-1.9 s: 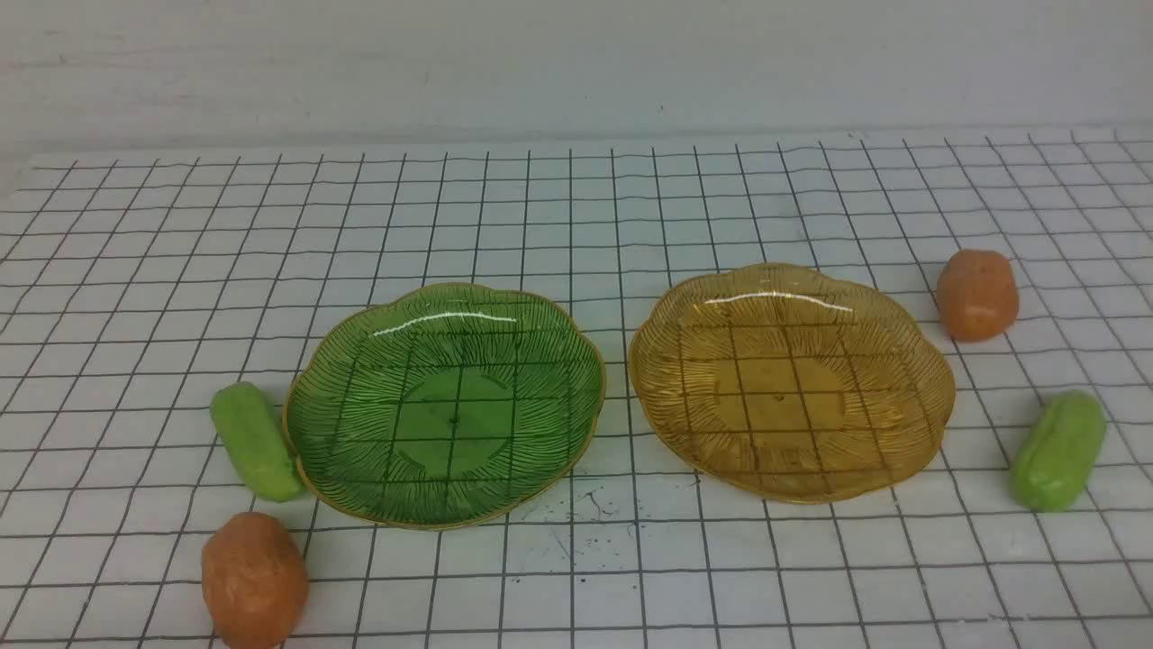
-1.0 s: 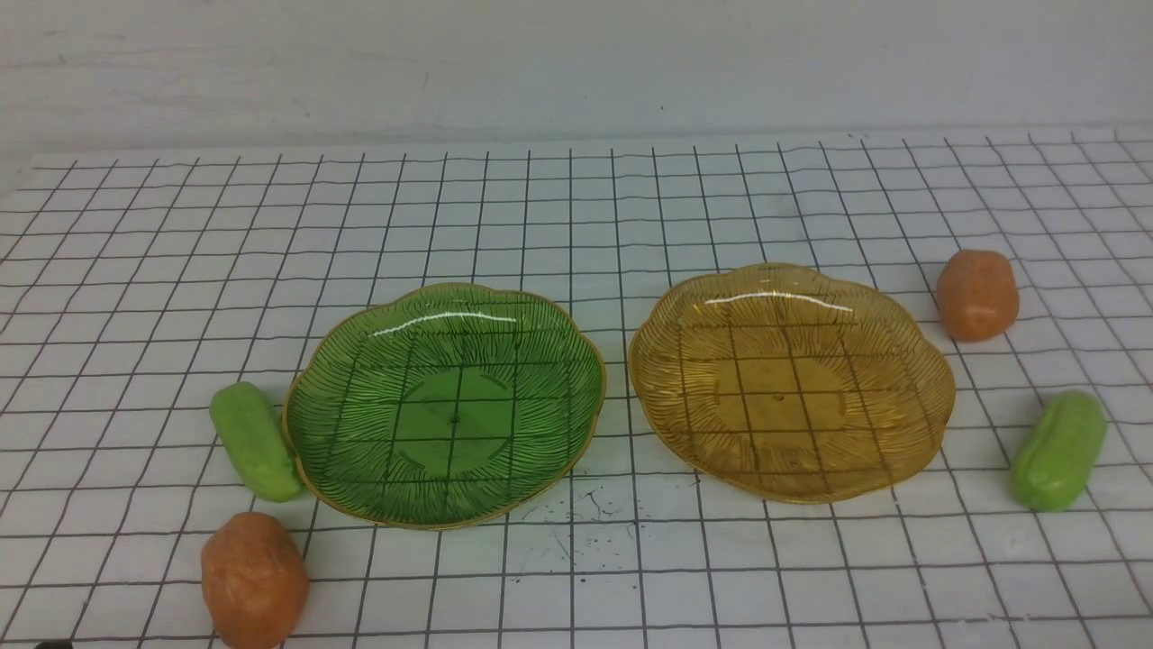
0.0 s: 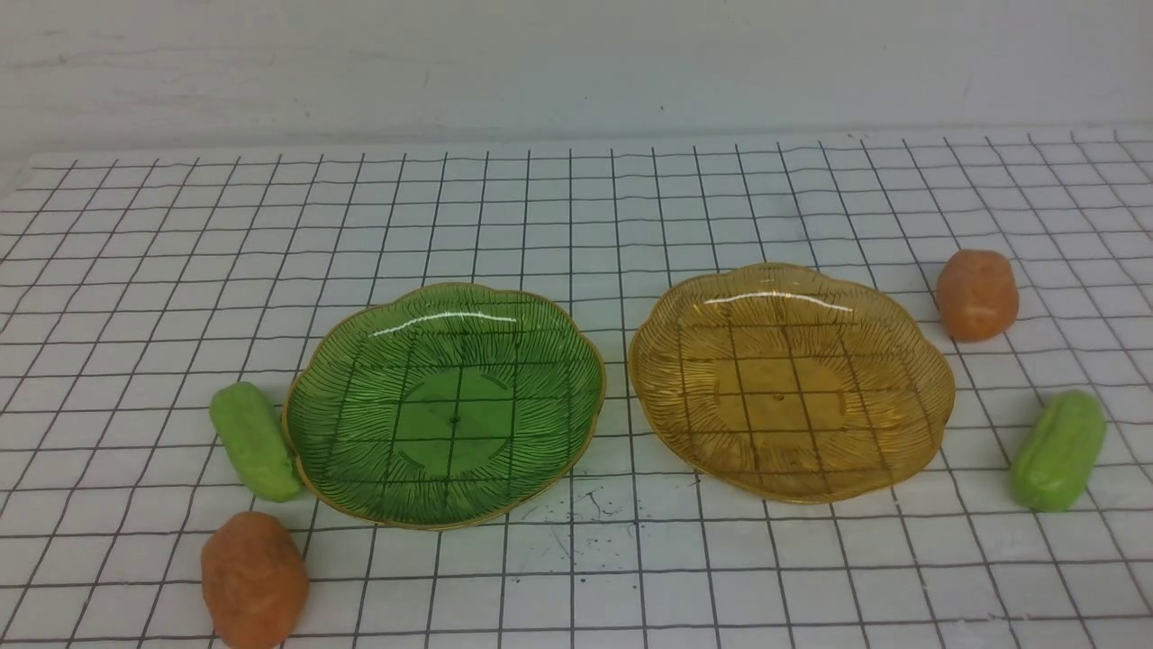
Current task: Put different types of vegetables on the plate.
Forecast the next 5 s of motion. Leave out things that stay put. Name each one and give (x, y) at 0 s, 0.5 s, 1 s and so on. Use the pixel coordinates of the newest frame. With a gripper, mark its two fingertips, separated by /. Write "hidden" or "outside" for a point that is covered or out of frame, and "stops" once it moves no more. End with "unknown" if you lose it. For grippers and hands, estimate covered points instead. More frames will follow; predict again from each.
brown potato: (254, 580) (254, 580) (254, 580) (254, 580) (233, 592) (394, 519) (684, 382) (749, 381) (799, 389) (760, 375) (738, 370)
green cucumber: (1059, 451) (1059, 451) (1059, 451) (1059, 451) (1059, 451) (1059, 451) (1059, 451) (1059, 451) (1059, 451) (1074, 371) (784, 290)
robot's left gripper: outside (183, 583)/(183, 583) (204, 544)/(222, 542) (194, 550)/(297, 535) (210, 593)/(295, 574) (347, 432)/(432, 430) (708, 314)/(786, 334) (719, 357)/(800, 373) (706, 278)/(762, 291) (580, 232)/(580, 232) (185, 402)/(185, 402)
robot's right gripper: outside outside outside outside outside (1147, 424)/(1147, 424) outside (1125, 400)/outside (1056, 407)/(1138, 441) (1044, 445)/(1100, 466) (672, 254)/(718, 258)

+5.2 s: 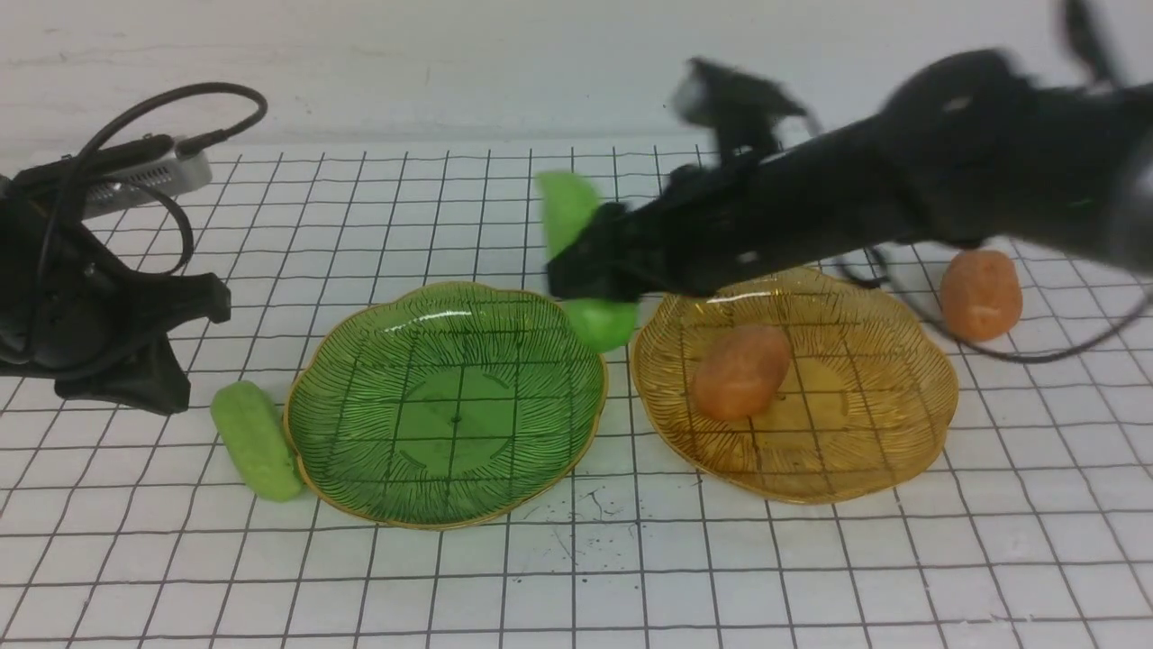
brown potato: (976, 294) (976, 294) (976, 294) (976, 294) (976, 294) (976, 294) (976, 294) (976, 294) (976, 294) (969, 266) (956, 219)
green cucumber: (256, 440) (256, 440) (252, 431) (234, 389) (216, 347) (227, 319) (355, 348) (458, 370) (460, 362) stops
green cucumber: (585, 261) (480, 354) (397, 427) stops
robot's left gripper: (185, 398)/(187, 397) (182, 419)/(229, 410) (152, 423)/(238, 404) (192, 418)/(266, 385) (223, 441)/(275, 415) (264, 253)/(312, 232) (470, 319)/(531, 315) (426, 306)/(499, 313) (414, 310)/(443, 316) (388, 320)/(417, 329) (346, 274)/(360, 278)
robot's right gripper: (522, 300)/(569, 297) (472, 381)/(527, 378) (503, 399)/(573, 394) (576, 411)/(654, 399) (578, 391)/(653, 381) (805, 286)/(865, 251) (1063, 246)/(1129, 262) (1020, 239)/(1088, 263) (953, 241)/(1017, 269) (943, 284)/(997, 304) (923, 147)/(984, 162)

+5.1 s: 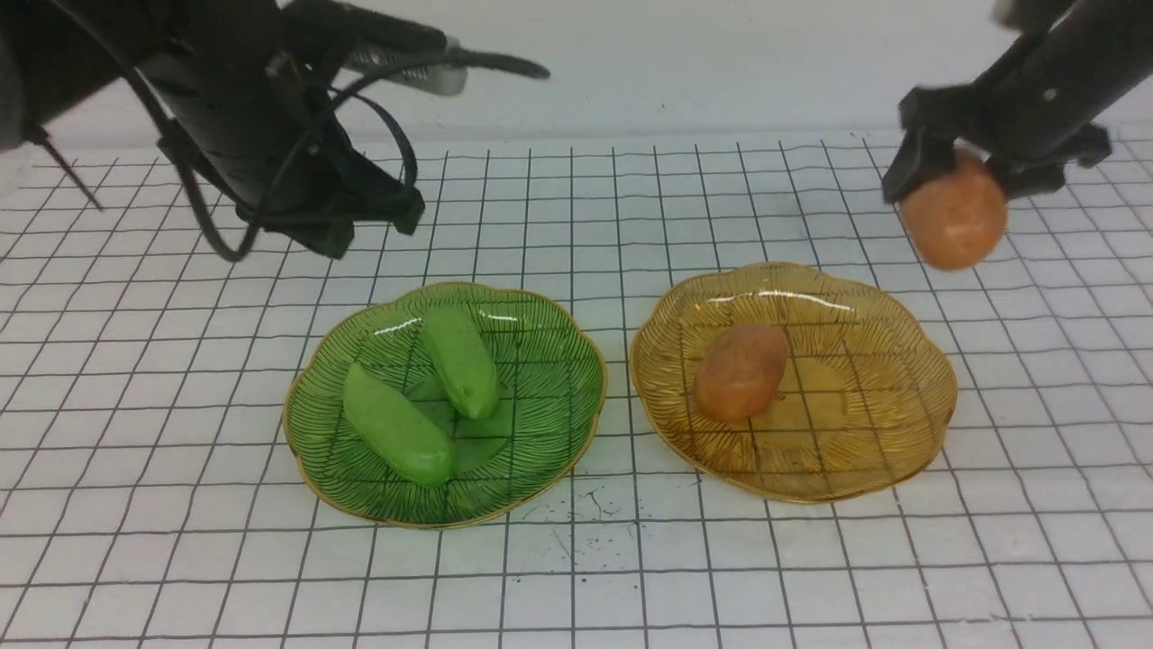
brown potato: (953, 209) (882, 295) (838, 342) (834, 332) (831, 344) (836, 333) (833, 339) stops
robot's left gripper: (336, 243)/(340, 244) (220, 168)/(220, 168) (57, 325)/(57, 325) (61, 289)/(61, 289) (149, 290)/(149, 290) (120, 349)/(120, 349) outside (2, 488)/(2, 488) (48, 615)/(48, 615) outside outside
robot's right gripper: (887, 199)/(949, 208) (809, 327)/(876, 325) (816, 300)/(891, 299) outside outside outside outside outside outside outside outside

